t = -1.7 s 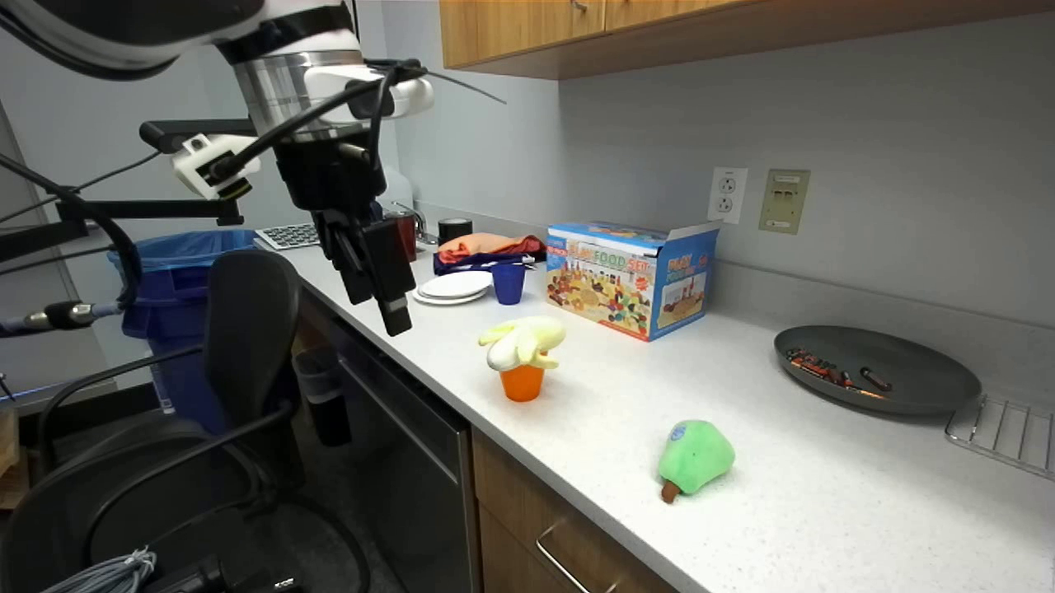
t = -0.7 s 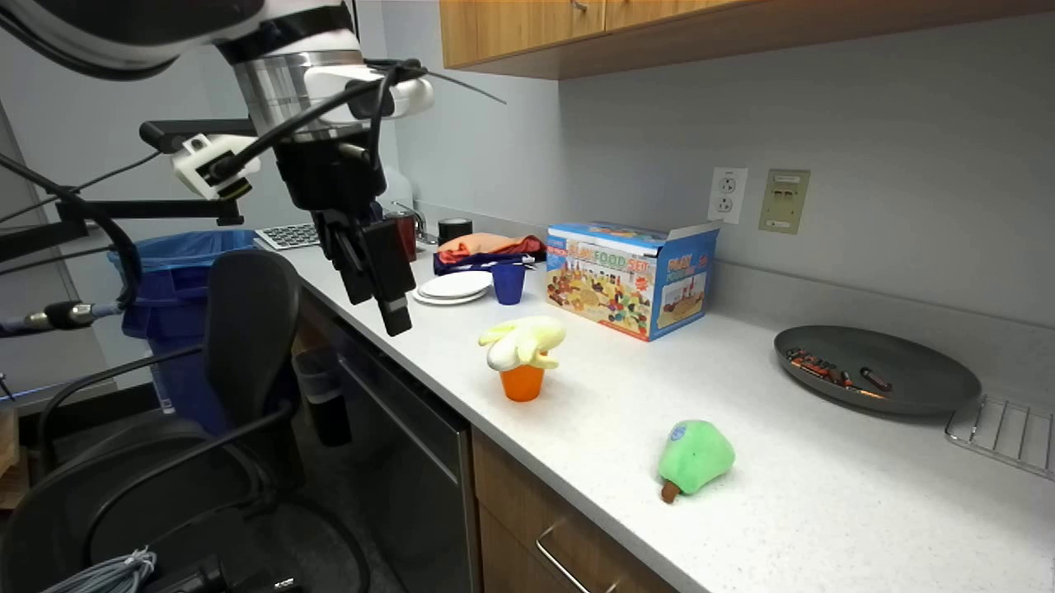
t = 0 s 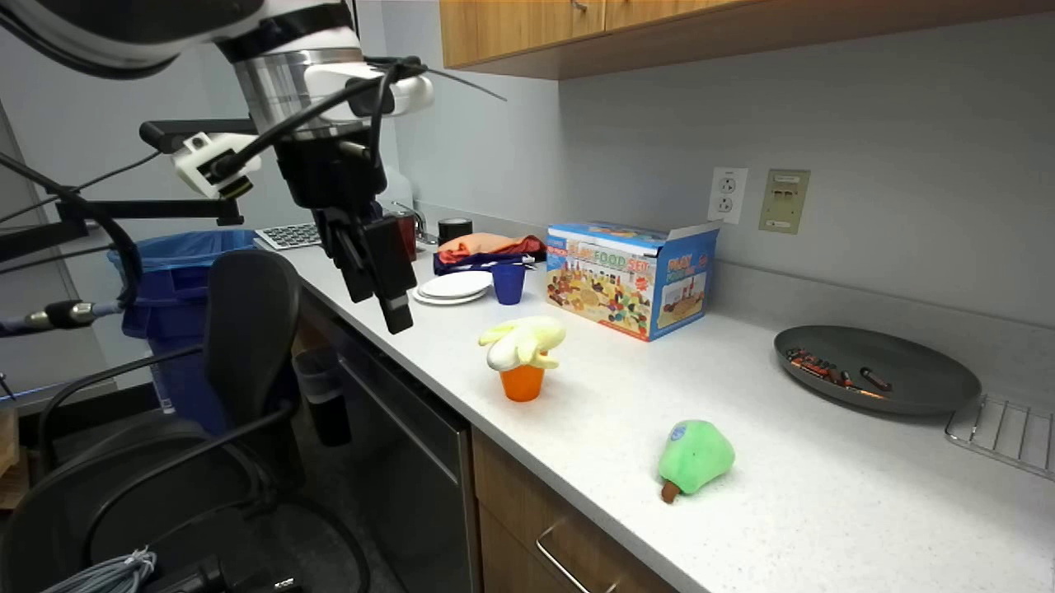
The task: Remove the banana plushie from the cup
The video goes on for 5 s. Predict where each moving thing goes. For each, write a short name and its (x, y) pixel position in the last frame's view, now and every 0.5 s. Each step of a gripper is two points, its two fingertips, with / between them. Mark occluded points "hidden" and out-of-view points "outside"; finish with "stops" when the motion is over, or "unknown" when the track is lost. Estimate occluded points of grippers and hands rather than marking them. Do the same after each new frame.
yellow banana plushie: (523, 343) (523, 343) (523, 343) (523, 343) (523, 343) (525, 344) (534, 341) (552, 295) (604, 296) (663, 311) (696, 347)
gripper: (401, 328)/(366, 301) (483, 340)/(443, 309) (525, 328)/(473, 305) (524, 336)/(474, 310) (531, 339)/(482, 318) (541, 345)/(500, 332) (534, 352)/(521, 347) (545, 301)/(540, 299) (589, 291)/(584, 288) (652, 318)/(646, 314) (691, 360)/(685, 356)

